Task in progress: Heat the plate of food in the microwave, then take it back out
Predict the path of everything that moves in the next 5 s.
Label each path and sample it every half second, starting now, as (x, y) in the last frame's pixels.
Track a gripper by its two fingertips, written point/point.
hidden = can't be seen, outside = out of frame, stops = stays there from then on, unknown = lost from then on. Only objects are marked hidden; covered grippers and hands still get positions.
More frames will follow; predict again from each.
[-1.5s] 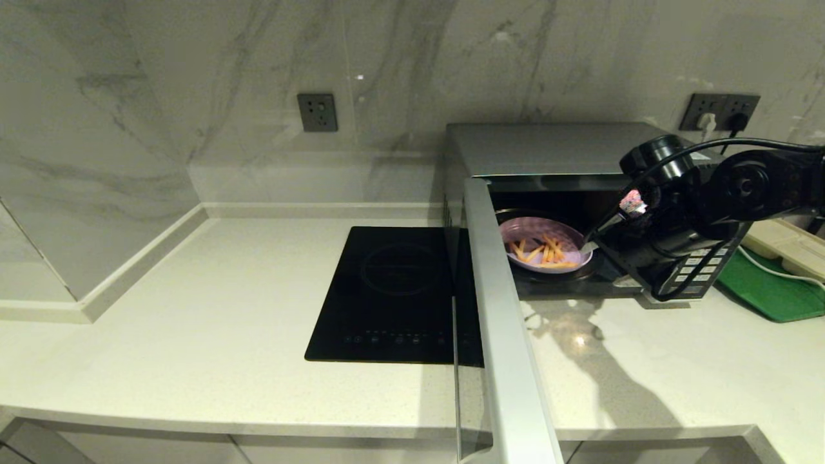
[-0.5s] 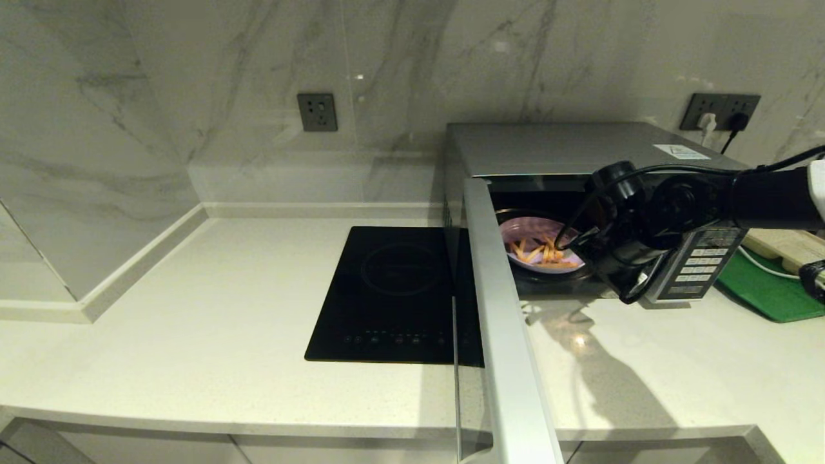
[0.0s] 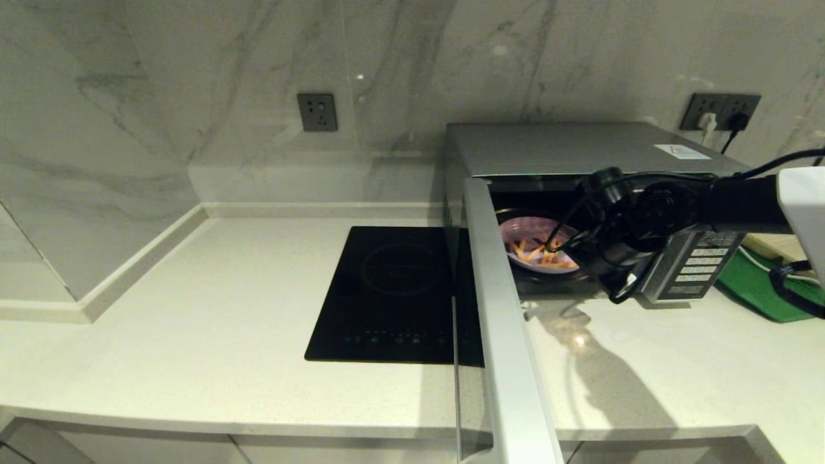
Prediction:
purple plate of fries: (545, 245) (545, 245) (545, 245) (545, 245) (545, 245) (546, 245) (547, 247) (548, 249) (549, 250) (553, 260) (552, 258)
robot's right gripper: (563, 260)/(599, 295) (561, 265)/(596, 300) (566, 268)/(602, 302) (568, 267)/(605, 302) (570, 269)/(607, 305) (572, 269)/(608, 305) (573, 270)/(611, 306) (577, 274)/(616, 311) (578, 277)/(614, 311) (593, 289)/(598, 294) (596, 278)/(597, 279)

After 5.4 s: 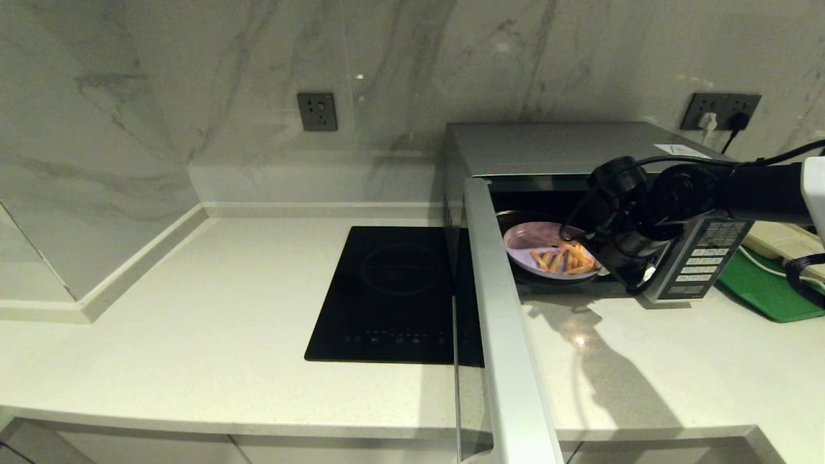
purple plate of fries: (554, 250) (568, 269) (603, 292) (686, 309) (765, 320) (813, 338) (823, 364) (821, 377) stops
robot's right gripper: (601, 271)/(602, 272) (618, 289)/(619, 290) (662, 316)/(664, 318) (766, 351)/(768, 353) outside outside outside outside outside outside outside

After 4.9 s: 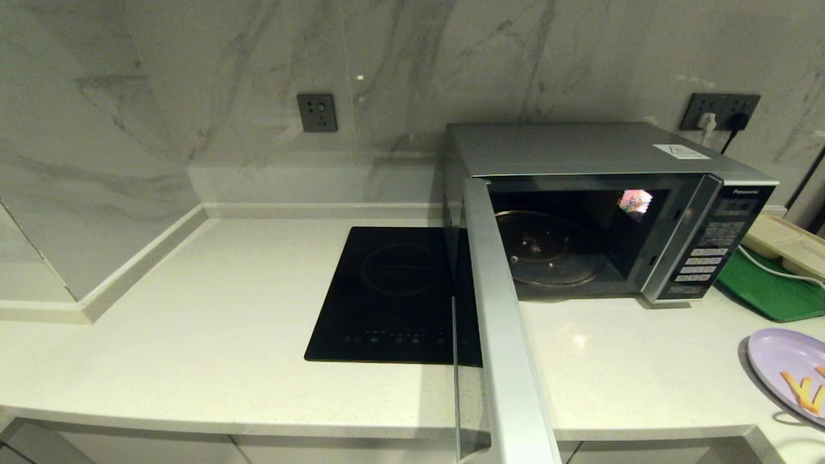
silver and black microwave door: (495, 327) (495, 327) (495, 327) (495, 327) (495, 327) (495, 327) (495, 327) (495, 327) (516, 330) (543, 333) (575, 321)
robot's right gripper: outside outside (784, 291)/(792, 297) (695, 231)/(697, 231) (564, 231)/(566, 230) (503, 253)/(506, 252) (430, 261)/(433, 260) (442, 280)/(445, 280) (460, 294)/(462, 293) (488, 309)/(490, 309) (571, 309)/(573, 309)

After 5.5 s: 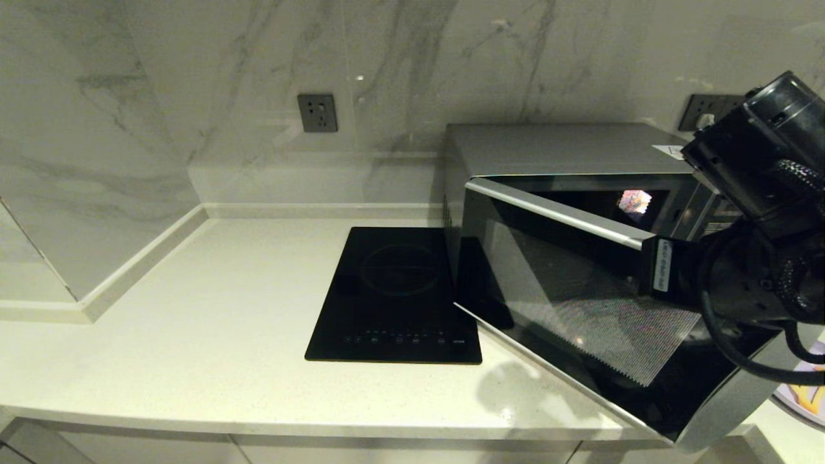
silver and black microwave door: (606, 305) (610, 278) (597, 256) (593, 252) (589, 248) stops
robot's right gripper: (643, 293)/(646, 294) (702, 262)/(704, 263) (690, 243)/(692, 244) (685, 223)/(686, 224) (689, 200)/(691, 201) (685, 196)/(687, 197) (674, 207)/(675, 208) (627, 221)/(629, 221) (568, 209)/(569, 209) (532, 212)/(533, 211) (486, 204)/(487, 204)

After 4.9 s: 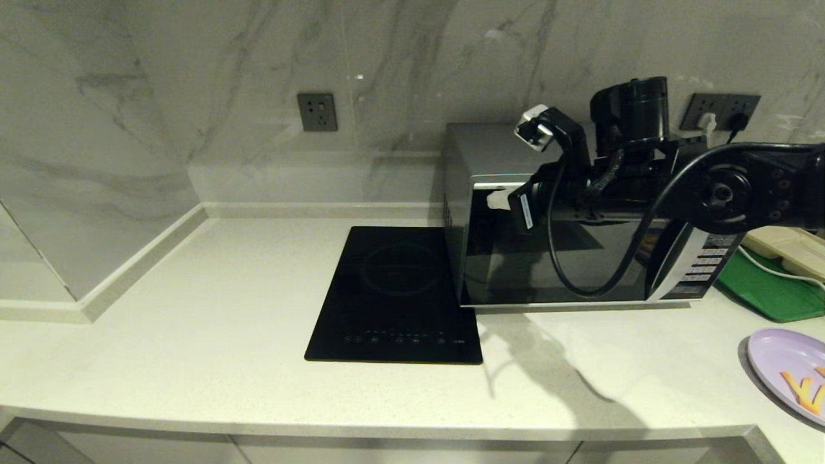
robot's right gripper: (491, 203)/(492, 203) (477, 200)/(478, 199) (476, 198)/(477, 198) (501, 189)/(503, 189) (739, 194)/(741, 194) outside outside outside outside stops

